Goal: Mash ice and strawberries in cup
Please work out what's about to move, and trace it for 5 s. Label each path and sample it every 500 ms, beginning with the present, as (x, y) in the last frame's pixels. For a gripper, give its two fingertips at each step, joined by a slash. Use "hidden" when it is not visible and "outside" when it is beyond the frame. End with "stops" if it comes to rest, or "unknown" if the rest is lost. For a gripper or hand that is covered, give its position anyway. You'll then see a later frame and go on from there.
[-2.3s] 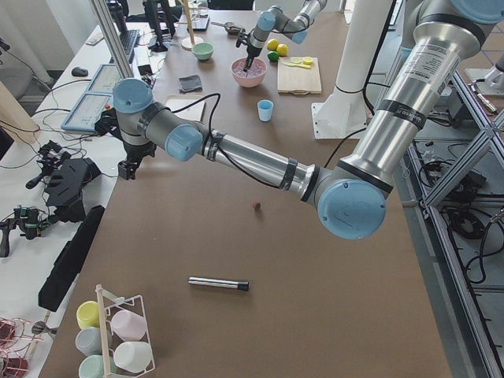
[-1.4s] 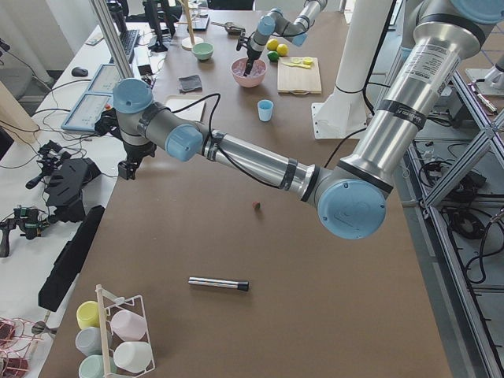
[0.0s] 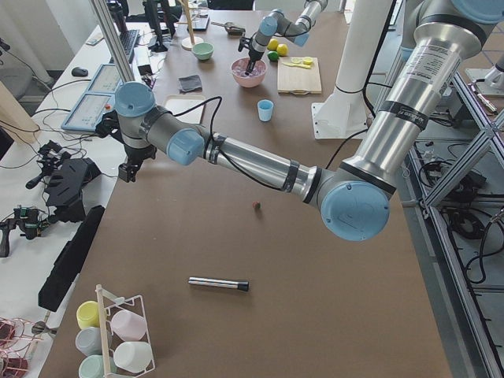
clear ice cube: (246, 73) (243, 71) (241, 69) (238, 66) (244, 74) (252, 84) (260, 92) (261, 95) (261, 96) hidden hidden
robot's left gripper: (133, 180)/(151, 159) (133, 179)/(151, 159) (133, 179)/(151, 158) (133, 177)/(151, 156) (135, 173)/(153, 153) (138, 172)/(156, 152) (139, 172)/(157, 152) (139, 172)/(157, 152) (141, 173)/(159, 153) (145, 175)/(163, 155) (147, 176)/(165, 156)
robot's right gripper: (245, 74)/(245, 71) (245, 68)/(246, 66) (239, 64)/(240, 61) (236, 65)/(236, 62) (242, 74)/(243, 72) (251, 86)/(251, 84) (257, 94)/(256, 91) (259, 96)/(258, 93) (259, 97)/(257, 95) (258, 100)/(256, 98) (260, 102)/(258, 99)

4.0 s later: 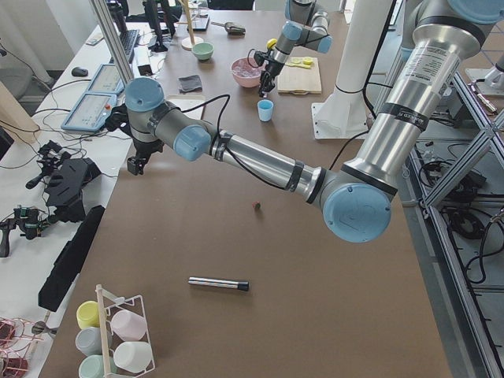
robot's left gripper: (141, 173)/(158, 153) (145, 175)/(162, 155) (147, 176)/(165, 156) (148, 173)/(165, 154) (148, 172)/(164, 151) (155, 167)/(172, 148) (174, 167)/(190, 149) (197, 171)/(212, 154) (222, 181)/(237, 166) (232, 193)/(249, 180) (235, 201)/(253, 189)
robot's right gripper: (259, 97)/(257, 94) (258, 100)/(256, 98) (260, 102)/(258, 99) (262, 100)/(257, 92) (246, 80)/(241, 72) (229, 56)/(227, 49) (225, 40)/(225, 33) (224, 31)/(225, 24) (224, 23)/(226, 16) stops

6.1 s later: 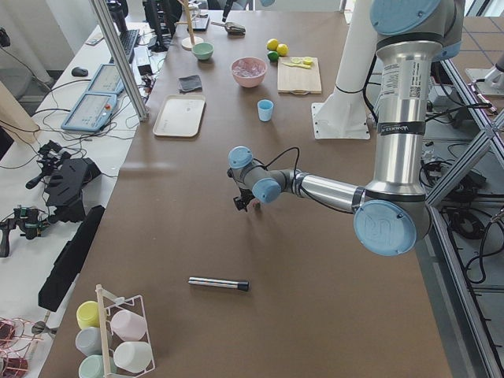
small red strawberry: (256, 206) (256, 206) (251, 201) (245, 195) hidden hidden hidden hidden hidden hidden hidden
robot's left gripper: (246, 210)/(263, 200) (250, 211)/(263, 203) (252, 208)/(261, 203) (249, 204)/(256, 200) (231, 178)/(238, 174) (221, 135)/(228, 131) (238, 110)/(244, 106) (256, 98)/(261, 94) (259, 97)/(264, 94) (255, 99)/(260, 95) (254, 101)/(259, 97)
robot's right gripper: (223, 21)/(226, 13) (223, 21)/(226, 13) (223, 21)/(226, 13) (223, 21)/(227, 13) (224, 24)/(227, 16) (226, 28)/(229, 20) (227, 30)/(229, 21) stops

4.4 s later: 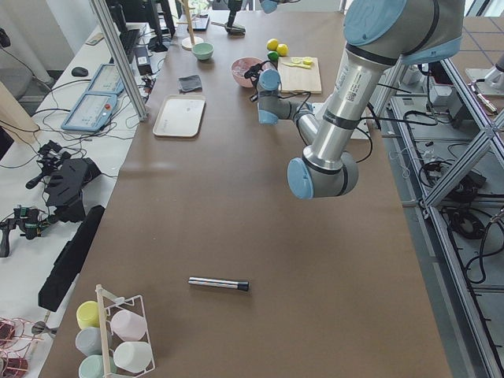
robot's left gripper: (256, 98)/(261, 94) (254, 101)/(259, 97) (256, 102)/(261, 98) (259, 102)/(264, 98) (254, 103)/(266, 94) (238, 100)/(253, 89) (214, 112)/(229, 99) (189, 150)/(203, 134) (173, 208)/(184, 186) (168, 257)/(177, 231) (173, 278)/(180, 251)
robot's right gripper: (227, 31)/(230, 23) (228, 32)/(230, 23) (228, 32)/(230, 23) (228, 31)/(230, 23) (228, 31)/(230, 23) (228, 31)/(231, 23) (229, 31)/(231, 23) (228, 31)/(230, 23) (229, 35)/(230, 27) (228, 32)/(228, 24) (226, 17)/(226, 8)

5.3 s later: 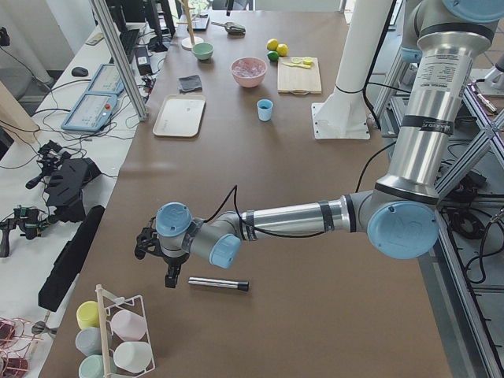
steel muddler with black tip: (219, 283) (219, 283) (219, 283) (219, 283) (219, 283) (219, 284) (219, 284) (214, 277) (201, 262) (198, 222) (200, 174)
robot's left gripper: (175, 283)/(182, 257) (181, 283)/(188, 259) (187, 284)/(195, 261) (193, 291)/(201, 268) (193, 288)/(199, 270) (194, 287)/(199, 272) (195, 287)/(200, 274) (195, 283)/(197, 276) (176, 258)/(179, 251) (162, 206)/(166, 199) (175, 154)/(180, 150)
robot's right gripper: (227, 15)/(226, 7) (227, 15)/(226, 6) (226, 14)/(225, 4) (225, 13)/(224, 3) (224, 13)/(223, 3) (224, 12)/(223, 2) (224, 12)/(223, 2) (224, 12)/(223, 1) (223, 11)/(222, 1) (222, 10)/outside (221, 7)/outside

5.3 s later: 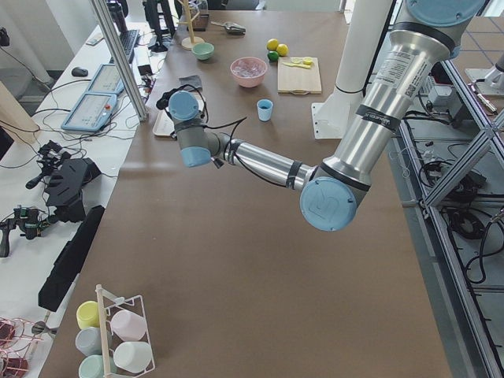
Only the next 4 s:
steel muddler with black tip: (200, 149) (225, 120) (247, 97) (257, 86) (257, 80) hidden hidden hidden hidden
robot's left gripper: (187, 131)/(193, 126) (212, 100)/(217, 96) (234, 80)/(238, 76) (237, 72)/(241, 68) (238, 63)/(243, 59) (242, 73)/(247, 71) (241, 70)/(247, 68) (243, 64)/(249, 62) (244, 66)/(250, 64)

